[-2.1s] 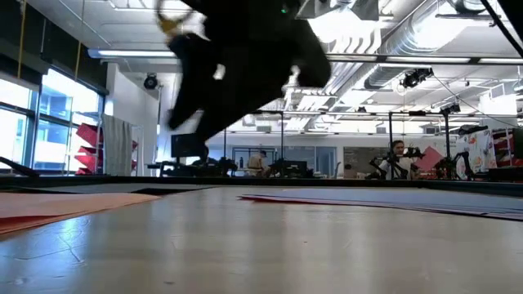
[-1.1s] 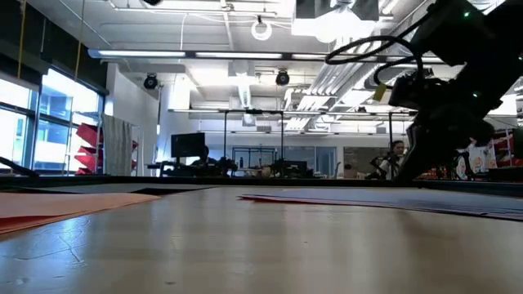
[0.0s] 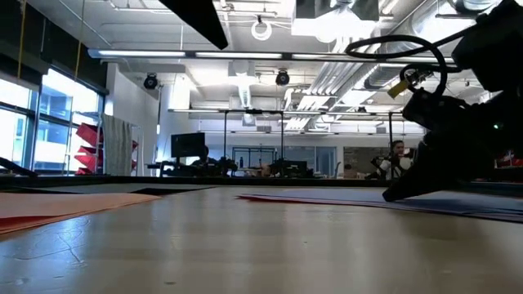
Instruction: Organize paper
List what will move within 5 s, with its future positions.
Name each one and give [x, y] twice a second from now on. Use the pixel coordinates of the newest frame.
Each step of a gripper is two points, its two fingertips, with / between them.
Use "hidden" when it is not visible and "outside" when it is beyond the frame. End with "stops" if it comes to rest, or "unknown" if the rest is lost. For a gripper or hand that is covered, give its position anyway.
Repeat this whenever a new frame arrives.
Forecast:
blue paper sheet: [400, 198] [395, 197] [393, 196] [390, 195] [389, 187] [390, 169] [392, 163] [394, 161] [396, 158] [399, 160] [400, 162]
blue paper sheet: hidden [396, 201] [396, 201] [396, 202] [396, 202] [396, 202] [396, 203] [396, 203] [396, 203] [404, 203] [407, 203]
robot's left gripper: [225, 45]/[226, 46] [230, 46]/[230, 47] [231, 47]/[232, 48] [238, 51]/[238, 52] [238, 51]/[238, 52] [288, 51]/[289, 52] [304, 102]/[302, 107] [292, 162]/[289, 172] [286, 160]/[286, 160] stops
robot's right gripper: [389, 206]/[390, 204] [389, 188]/[389, 188] [416, 174]/[413, 175] [432, 224]/[422, 216] [425, 177]/[425, 177] [418, 140]/[418, 140] [416, 126]/[416, 126] [414, 124]/[414, 124] [427, 123]/[424, 124] [506, 79]/[450, 88] outside

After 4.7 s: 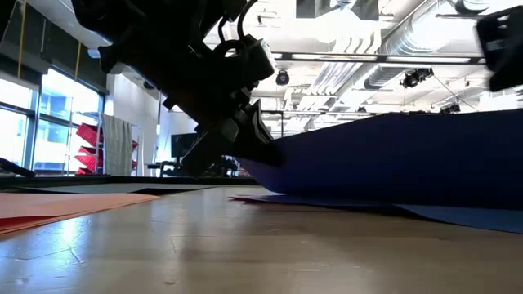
blue paper sheet: [400, 160] [400, 163] [369, 155] [337, 147] [296, 139] [298, 157] [301, 166] [302, 167] [300, 167] [294, 175] [278, 182]
robot's left gripper: [283, 160]/[283, 160] [284, 160]/[284, 160] [283, 159]/[283, 160] [213, 47]/[216, 59] [192, 8]/[196, 14] [185, 28]/[190, 33] [143, 161]/[143, 161] [146, 189]/[146, 189] [157, 184]/[157, 184] [174, 165]/[174, 165] [171, 166]/[171, 166]
robot's right gripper: outside/[499, 86] outside [470, 174]/[464, 168] [331, 130]/[331, 130] [288, 112]/[288, 112] [274, 162]/[274, 162] [279, 172]/[279, 172] [277, 174]/[277, 174] [277, 174]/[277, 174] [270, 182]/[270, 182] [256, 193]/[267, 186]

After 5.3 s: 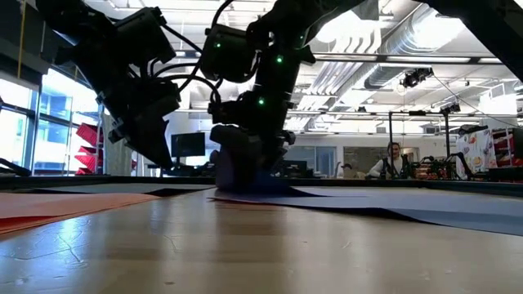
blue paper sheet: [266, 181] [277, 179] [281, 185] [286, 191] [286, 191] [286, 191] [301, 193] [301, 193] [301, 193] [296, 193] [296, 193]
blue paper sheet: [397, 203] [400, 203] [399, 203] [399, 203] [399, 203] [399, 206] [413, 214] [454, 220] [441, 214] stops
stack of blue and red paper: [395, 206] [395, 206] [395, 206] [395, 206] [395, 206] [395, 207] [409, 216] [449, 225] [438, 216] stops
robot's left gripper: [171, 166]/[171, 166] [171, 166]/[171, 166] [171, 167]/[171, 167] [165, 168]/[165, 168] [214, 130]/[214, 130] [256, 171]/[256, 171] [262, 192]/[262, 192] [260, 193]/[260, 193] [257, 196]/[257, 196] [259, 181]/[259, 181] [266, 164]/[266, 164]
robot's right gripper: [239, 193]/[253, 187] [246, 164]/[259, 160] [229, 163]/[243, 162] [243, 121]/[249, 121] [390, 167]/[392, 170] [422, 201]/[426, 203] outside outside outside outside outside

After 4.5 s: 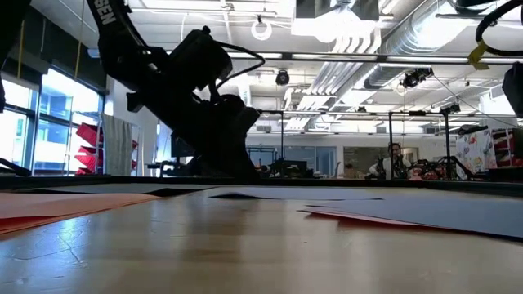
blue paper sheet: [296, 193] [296, 193] [296, 193] [296, 193] [293, 193] [288, 193] [282, 193] [270, 192] [266, 192] stops
blue paper sheet: [438, 214] [438, 214] [438, 214] [438, 214] [418, 194] [369, 143] [320, 91] [315, 83] [323, 81] [313, 109] [285, 155]
robot's left gripper: [259, 181]/[259, 181] [266, 164]/[266, 164] [256, 156]/[256, 156] [255, 157]/[255, 157] [257, 154]/[257, 154] [255, 55]/[255, 55] [233, 3]/[233, 3] [232, 3]/[232, 3] outside outside outside
robot's right gripper: outside outside outside outside outside outside outside outside [317, 18]/[317, 18] [285, 79]/[285, 79] [237, 141]/[237, 141]

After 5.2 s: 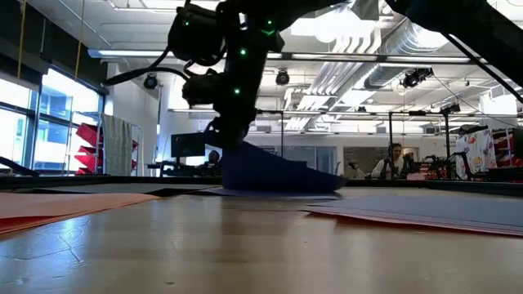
blue paper sheet: [274, 173] [275, 173] [273, 178] [267, 187] [266, 189] [266, 189] [266, 189] [265, 189] [264, 186] [264, 169] [267, 154]
robot's left gripper: outside outside outside outside outside [190, 47]/[190, 47] [241, 149]/[240, 153] [230, 181]/[228, 190] [221, 178]/[221, 179] [230, 141]/[230, 141] [231, 106]/[231, 106]
robot's right gripper: [227, 148]/[227, 148] [251, 146]/[251, 146] [225, 161]/[225, 161] [206, 176]/[210, 174] [213, 166]/[222, 158] [299, 145]/[300, 141] [324, 166]/[328, 172] [319, 162]/[322, 168] [313, 153]/[316, 160] [290, 187]/[296, 187] [330, 207]/[331, 206]

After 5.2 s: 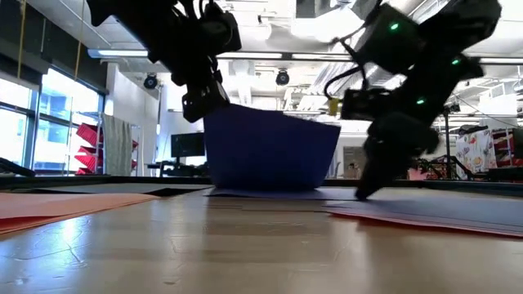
blue paper sheet: [270, 150] [268, 145] [259, 140] [259, 140] [259, 140] [259, 140] [260, 140] [263, 138] [274, 135] [293, 151] [293, 158]
robot's left gripper: [230, 101]/[230, 101] [231, 87]/[231, 87] [228, 76]/[228, 76] [227, 74]/[227, 74] [227, 73]/[227, 73] [227, 72]/[227, 72] [231, 74]/[231, 74] [236, 72]/[236, 72] [245, 75]/[245, 75] [248, 104]/[248, 104] [242, 98]/[242, 98]
robot's right gripper: [361, 200]/[360, 199] [339, 193]/[342, 192] [341, 207]/[342, 205] [343, 178]/[345, 176] [371, 121]/[376, 116] [339, 121]/[348, 110] [313, 137]/[317, 128] [321, 120]/[322, 120] [325, 97]/[325, 97] [337, 114]/[337, 114] [328, 138]/[328, 138]

